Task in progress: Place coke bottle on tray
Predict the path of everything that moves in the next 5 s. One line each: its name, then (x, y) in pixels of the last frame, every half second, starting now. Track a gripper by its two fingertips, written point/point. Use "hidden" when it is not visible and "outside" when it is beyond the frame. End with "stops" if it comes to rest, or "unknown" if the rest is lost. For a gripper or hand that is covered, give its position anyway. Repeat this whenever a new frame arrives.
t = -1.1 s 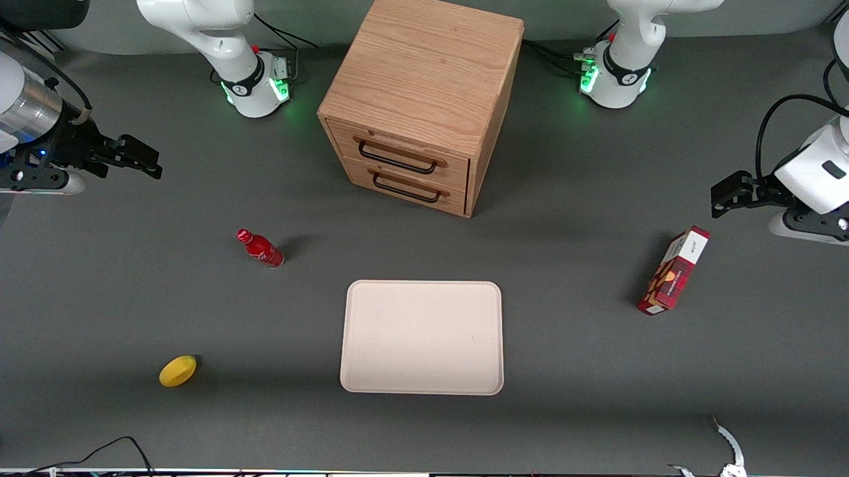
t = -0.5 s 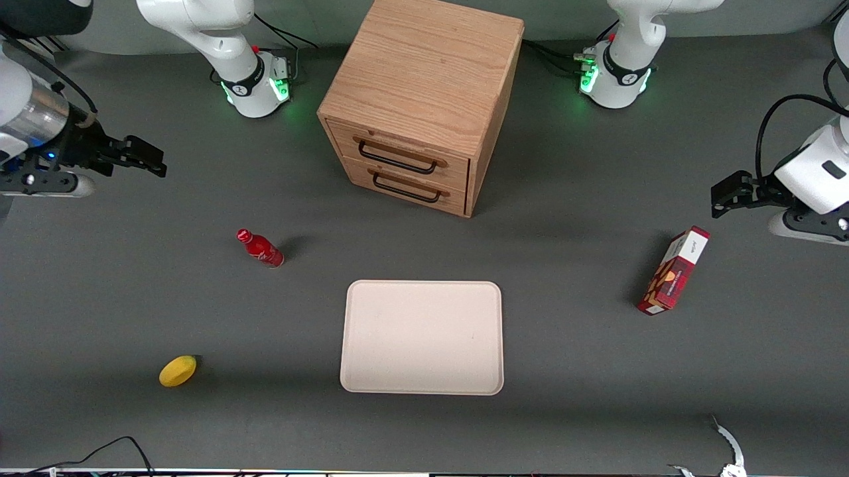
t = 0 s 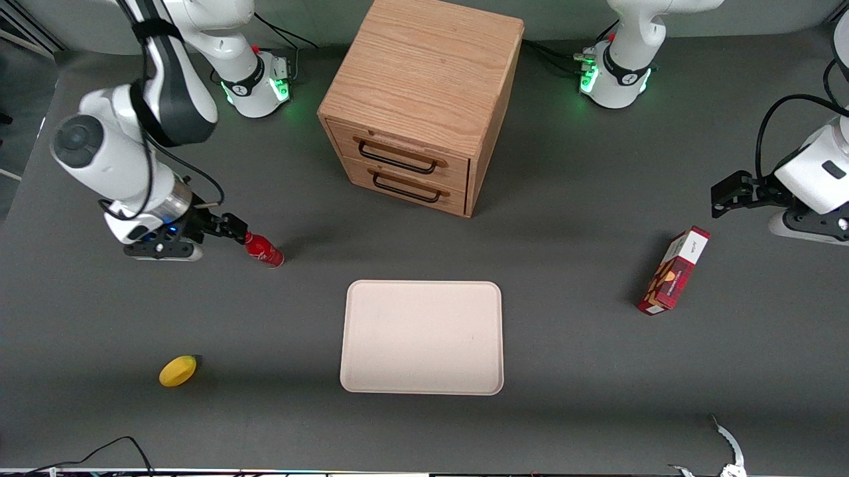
red coke bottle: (261, 249) (261, 249) (261, 249) (266, 249) (252, 246) (215, 237) (287, 299) (333, 345) (348, 356) (354, 358) (357, 358)
gripper: (202, 239)/(241, 240) (224, 249)/(259, 251) (234, 243)/(264, 245) (244, 244)/(256, 245) (229, 241)/(242, 241) (178, 229)/(194, 229) (259, 290)/(274, 293) (313, 346)/(325, 351) (323, 355)/(335, 361) (333, 353)/(345, 358) (322, 348)/(354, 362)

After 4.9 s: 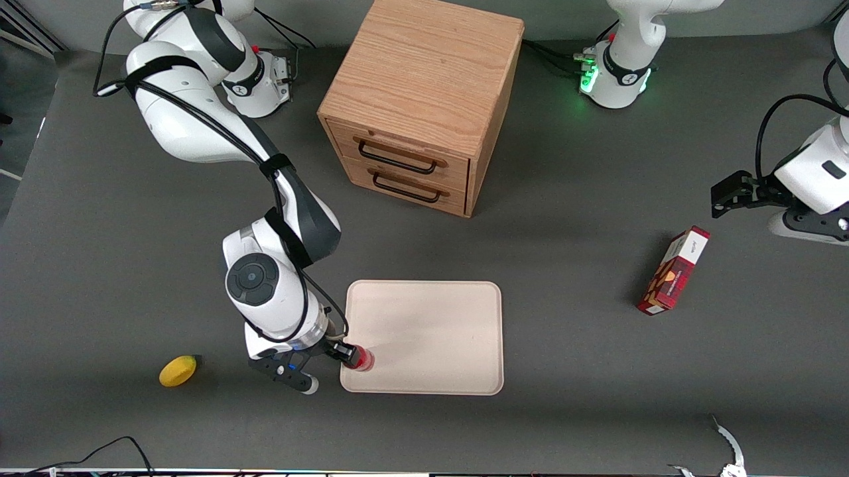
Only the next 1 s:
gripper: (324, 350)/(351, 362) (300, 322)/(341, 338) (165, 192)/(222, 200)

